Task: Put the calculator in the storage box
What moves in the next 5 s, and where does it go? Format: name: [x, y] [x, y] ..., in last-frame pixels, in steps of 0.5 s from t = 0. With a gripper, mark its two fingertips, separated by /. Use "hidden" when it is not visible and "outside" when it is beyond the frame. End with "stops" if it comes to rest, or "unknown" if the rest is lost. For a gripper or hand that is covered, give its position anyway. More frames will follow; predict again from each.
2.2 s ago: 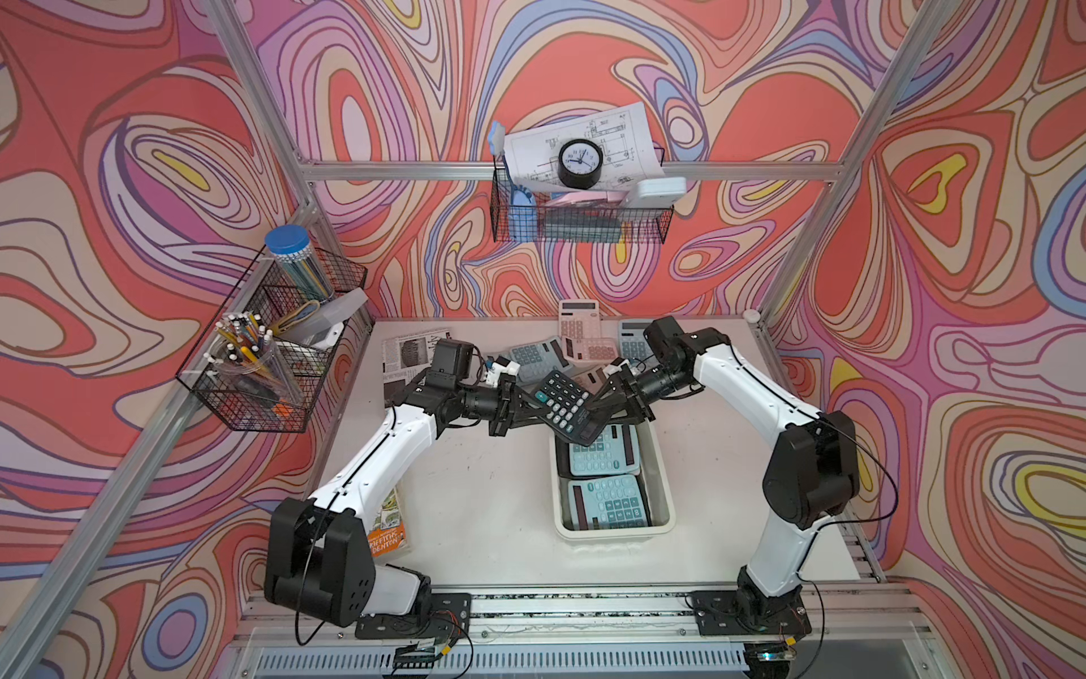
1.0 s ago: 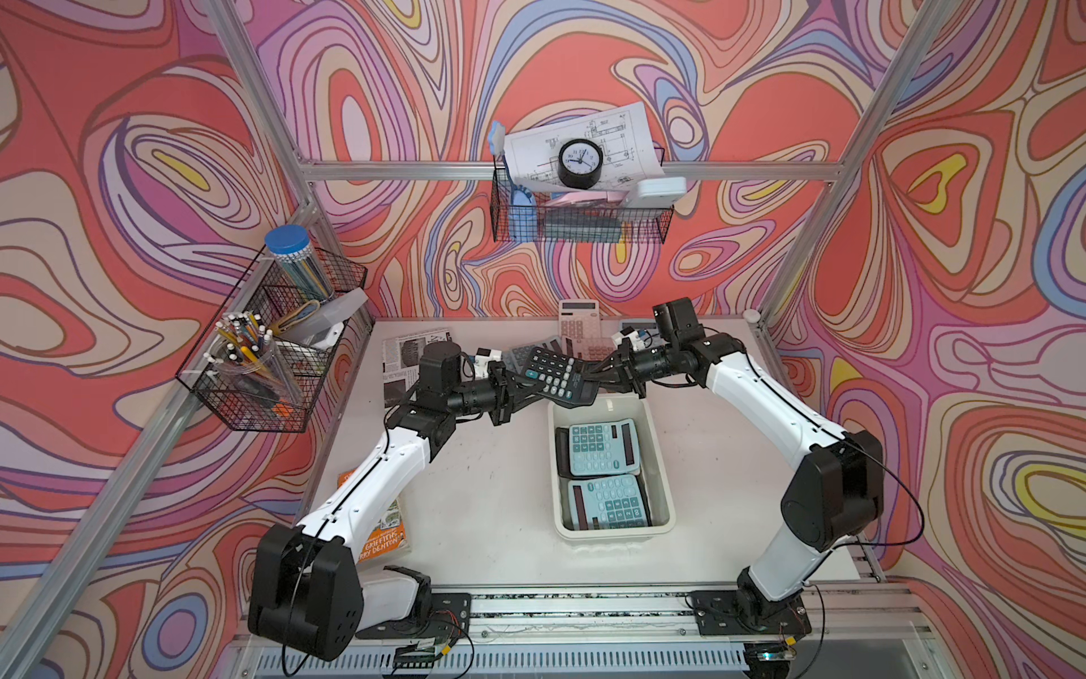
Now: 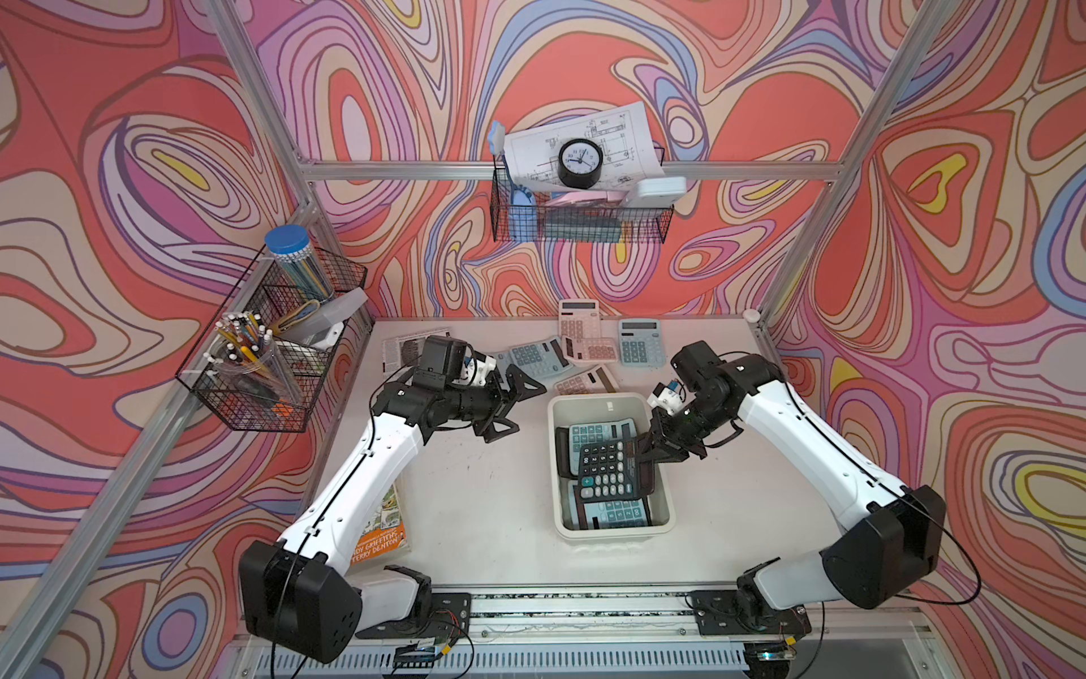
black calculator: [616, 469] [627, 485] [625, 496] [621, 500] [613, 502] [613, 502] [605, 502] [594, 500] stops
robot's left gripper: [521, 423]/[545, 391] [517, 429]/[543, 397] [517, 430]/[542, 399] [515, 435]/[541, 405] [508, 445]/[538, 416] [503, 448]/[535, 421] [487, 437]/[522, 412] [479, 413]/[512, 394] [490, 390]/[514, 375] [495, 381]/[505, 373] [505, 370]/[506, 370]
robot's right gripper: [639, 460]/[644, 461] [649, 475]/[654, 476] [643, 486]/[648, 486] [638, 485]/[651, 485] [628, 458]/[654, 460] [624, 456]/[666, 459] [613, 463]/[653, 467] [597, 450]/[636, 455] [607, 429]/[651, 432] [616, 428]/[661, 430] [613, 421]/[658, 422]

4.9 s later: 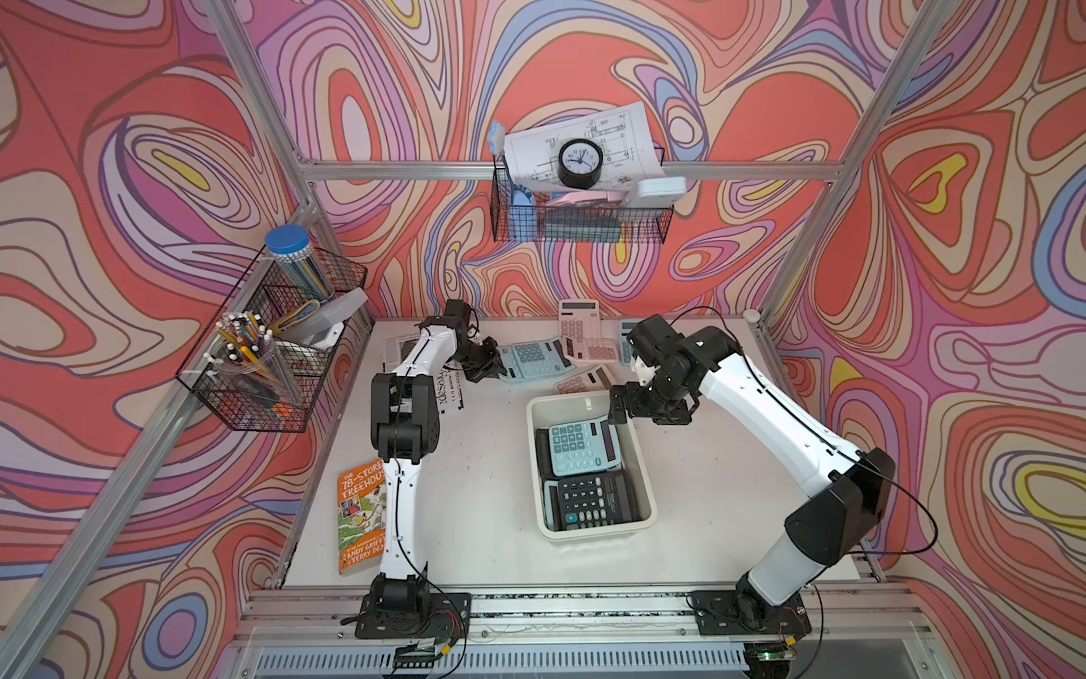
light blue calculator: [518, 363] [503, 387] [488, 398] [525, 416] [562, 428] [574, 431] [579, 438] [583, 445] [584, 446] [584, 446] [569, 449]
robot's left gripper: [506, 373]/[507, 372] [492, 390]/[492, 389] [474, 404]/[475, 403] [522, 427]/[523, 427] [541, 435]/[542, 434] [556, 437]/[556, 437] [556, 444]/[558, 443] [553, 423]/[571, 418] [517, 422]/[555, 409] [498, 419]/[534, 397] [497, 413]/[530, 389]
robot's right gripper: [613, 421]/[658, 422] [612, 419]/[657, 421] [616, 416]/[662, 420] [638, 393]/[683, 406] [644, 390]/[686, 408] [639, 391]/[680, 409] [636, 390]/[677, 409] [633, 392]/[672, 409] [622, 398]/[658, 413] [616, 437]/[650, 450] [588, 439]/[621, 453]

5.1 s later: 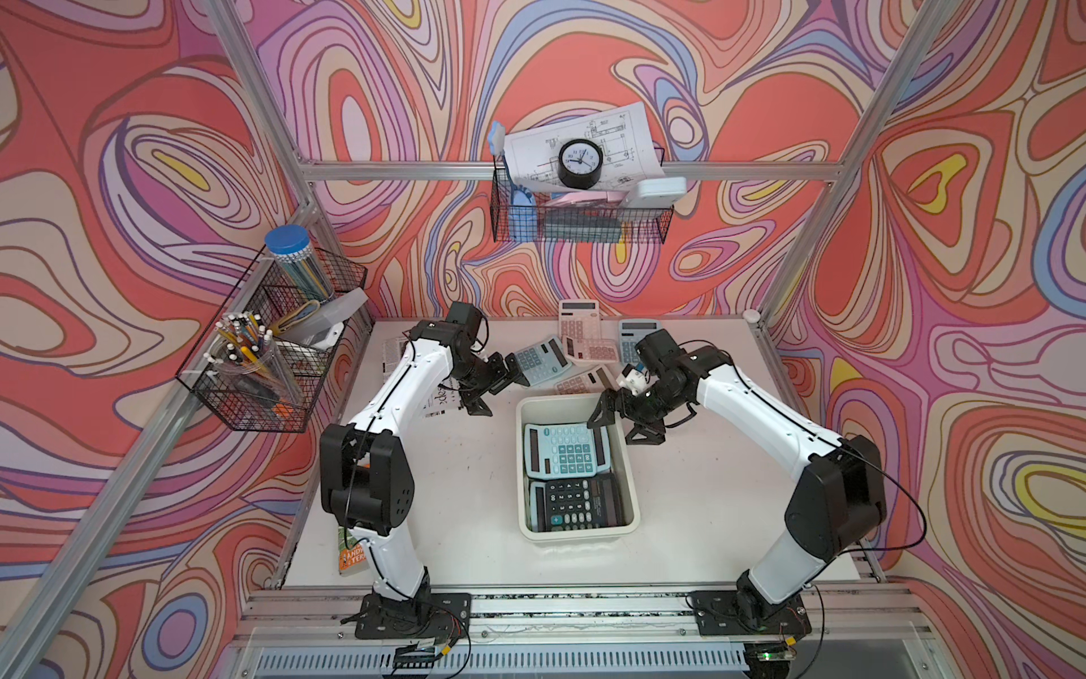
pink calculator: [585, 384] [585, 384] [585, 384] [585, 385] [582, 388] [580, 389] [572, 390] [577, 381] [595, 365] [580, 361] [567, 379]
robot's left gripper: [497, 409]/[529, 384] [501, 409]/[531, 383] [498, 405]/[527, 379] [491, 397]/[520, 371] [490, 400]/[520, 374] [489, 402]/[519, 377] [489, 413]/[519, 387] [487, 414]/[517, 388] [492, 409]/[521, 381] [511, 389]/[538, 362] [541, 374]/[548, 361]
robot's right gripper: [591, 426]/[626, 442] [622, 346]/[644, 375] [605, 326]/[616, 354] [605, 341]/[618, 368] [609, 351]/[625, 376] [601, 377]/[616, 397] [586, 396]/[596, 404] [598, 388]/[601, 390] [621, 368]/[623, 370] [607, 364]/[609, 366] [595, 382]/[597, 384]

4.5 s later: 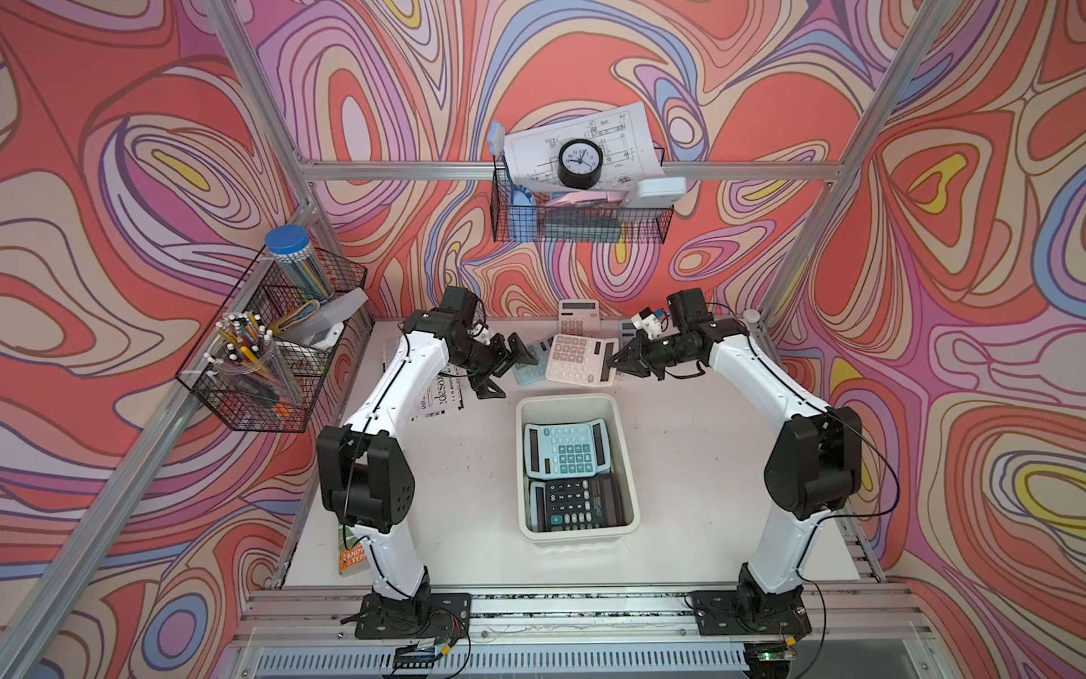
pink calculator: [580, 360] [568, 378] [569, 375] [572, 359] [577, 345] [574, 345] [572, 341] [565, 340] [561, 342] [557, 339] [558, 356]
robot's left gripper: [509, 390]/[537, 363] [539, 376]/[548, 360] [548, 365]/[548, 365] [547, 349]/[547, 348] [552, 335]/[552, 335] [552, 330]/[552, 329] [549, 334]/[549, 333] [541, 335]/[541, 334] [538, 334]/[538, 333] [523, 361]/[526, 327] [517, 365]/[530, 335]
robot's right gripper: [609, 364]/[611, 366] [596, 381]/[598, 383] [593, 377]/[600, 386] [580, 344]/[595, 372] [573, 325]/[581, 355] [567, 334]/[573, 358] [577, 318]/[584, 356] [569, 323]/[574, 354] [555, 342]/[557, 352] [559, 347]/[561, 353] [573, 370]/[575, 375]

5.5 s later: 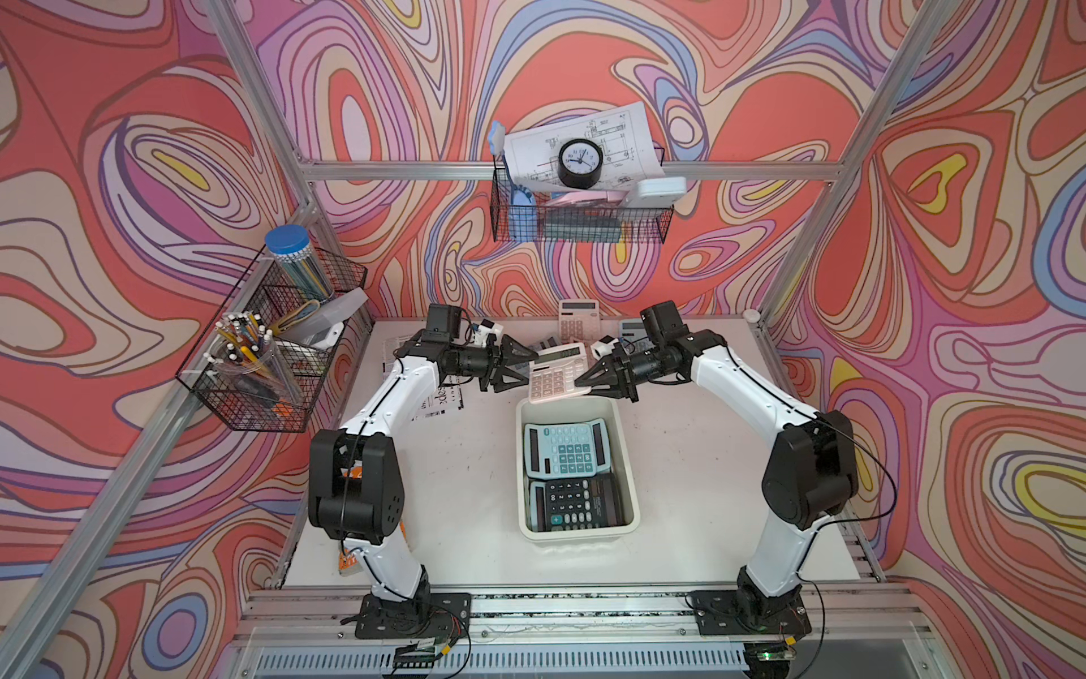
pink calculator: [558, 373] [563, 375] [560, 370] [553, 362] [552, 347] [551, 341] [551, 338] [547, 339] [544, 336] [555, 343] [585, 384]
robot's left gripper: [530, 377]/[538, 357] [541, 366]/[542, 365] [541, 369]/[546, 351] [548, 368]/[549, 352] [549, 344]/[548, 338] [540, 336]/[540, 330] [535, 339]/[536, 332] [531, 338]/[532, 331] [530, 337]/[530, 331] [525, 366]/[532, 328] [492, 378]/[508, 340]
robot's right gripper: [577, 385]/[579, 391] [580, 390]/[582, 396] [576, 384]/[578, 391] [571, 377]/[572, 383] [568, 357]/[573, 385] [567, 325]/[576, 363] [561, 321]/[571, 352] [551, 330]/[559, 359] [549, 337]/[550, 344] [562, 346]/[563, 351] [591, 380]/[594, 384]

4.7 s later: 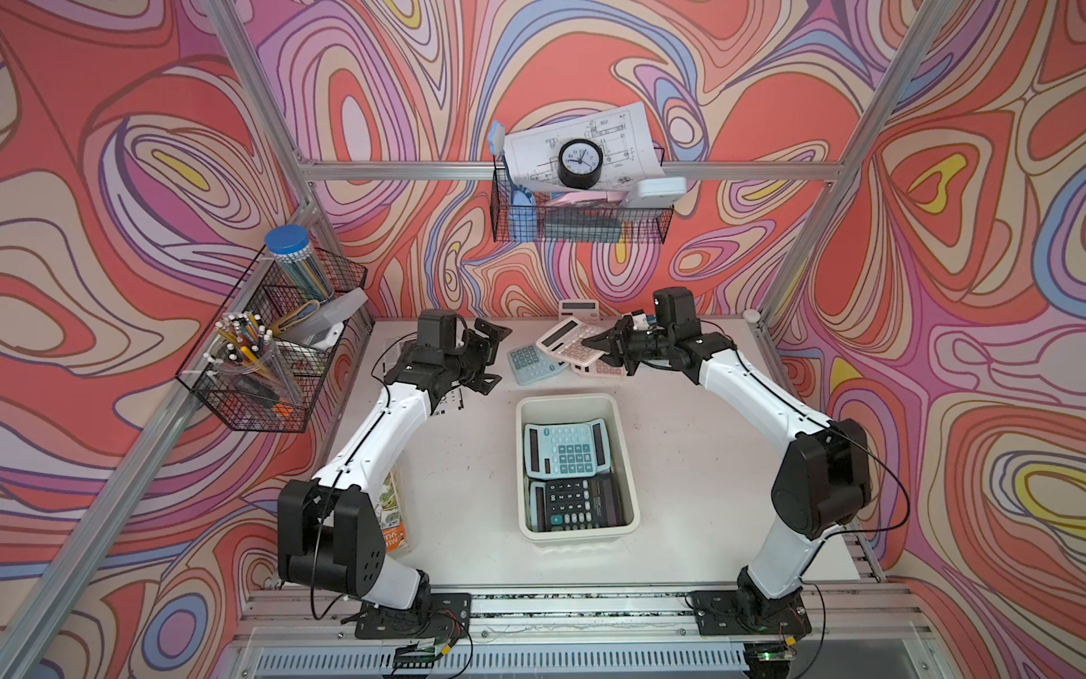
pink calculator: [572, 343] [596, 419] [583, 463] [572, 484] [566, 495] [568, 502] [569, 502] [564, 502] stops
robot's left gripper: [502, 371]/[511, 331] [490, 386]/[509, 349] [489, 391]/[508, 354] [488, 394]/[508, 357] [488, 395]/[508, 358] [489, 395]/[510, 359] [489, 398]/[510, 362] [491, 398]/[512, 362] [491, 386]/[516, 353] [495, 397]/[522, 368] [504, 395]/[528, 366]
robot's right gripper: [583, 345]/[584, 350] [605, 420]/[609, 423] [597, 470]/[601, 473] [578, 483]/[583, 485] [567, 483]/[588, 492] [588, 477]/[613, 480] [582, 488]/[603, 488] [560, 503]/[580, 499] [555, 463]/[585, 456] [583, 370]/[614, 378] [573, 342]/[588, 353]

